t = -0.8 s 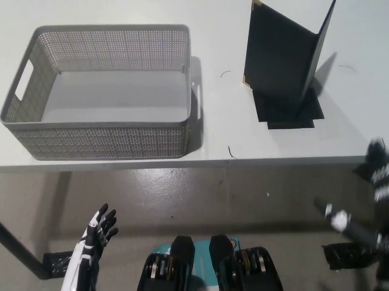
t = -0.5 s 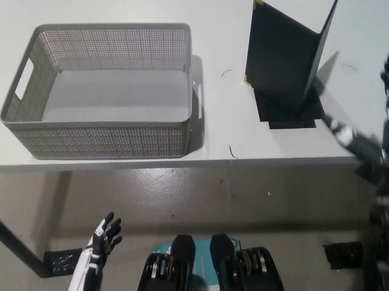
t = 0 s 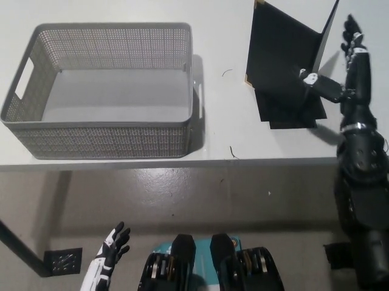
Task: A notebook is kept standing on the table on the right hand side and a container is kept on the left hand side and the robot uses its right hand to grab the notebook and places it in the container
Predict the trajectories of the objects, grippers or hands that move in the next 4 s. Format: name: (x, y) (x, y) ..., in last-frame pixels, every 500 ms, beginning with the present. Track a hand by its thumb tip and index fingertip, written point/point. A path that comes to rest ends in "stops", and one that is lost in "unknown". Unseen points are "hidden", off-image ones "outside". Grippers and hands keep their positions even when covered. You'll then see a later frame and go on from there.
black notebook: (289, 53) (288, 55) (313, 47) (283, 3) (204, 28) (142, 52) (144, 74) (143, 102) (143, 102)
left hand: (108, 244)/(123, 222) (108, 248)/(124, 226) (109, 252)/(125, 230) (111, 255)/(126, 233) (116, 259)/(132, 238) (121, 263)/(137, 241) (123, 263)/(140, 242) stops
right hand: (298, 70)/(354, 25) (273, 89)/(320, 58) (305, 55)/(336, 61) (294, 0)/(328, 0) (210, 32)/(238, 24) (143, 61)/(168, 37) (141, 56)/(176, 13) (136, 8)/(195, 0) (198, 38)/(260, 0)

